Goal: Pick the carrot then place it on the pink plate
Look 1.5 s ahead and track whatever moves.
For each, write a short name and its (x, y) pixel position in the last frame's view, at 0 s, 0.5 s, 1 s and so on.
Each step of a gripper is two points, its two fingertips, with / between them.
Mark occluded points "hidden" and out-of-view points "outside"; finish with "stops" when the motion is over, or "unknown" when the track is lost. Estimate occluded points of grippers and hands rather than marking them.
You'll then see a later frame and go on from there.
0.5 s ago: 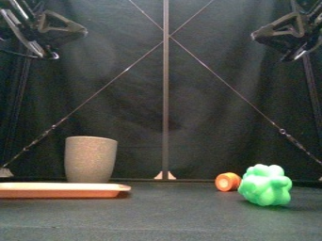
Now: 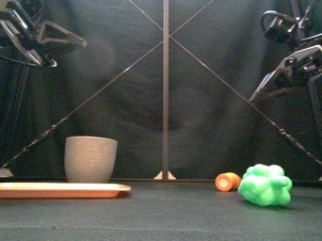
left gripper: (86, 43)/(85, 46) (86, 44)/(84, 47) (83, 49)/(82, 52) (82, 51)/(81, 54)
right gripper: (250, 101)/(251, 103) (227, 131)/(232, 134) (222, 161)/(231, 168) (224, 185)/(235, 187)

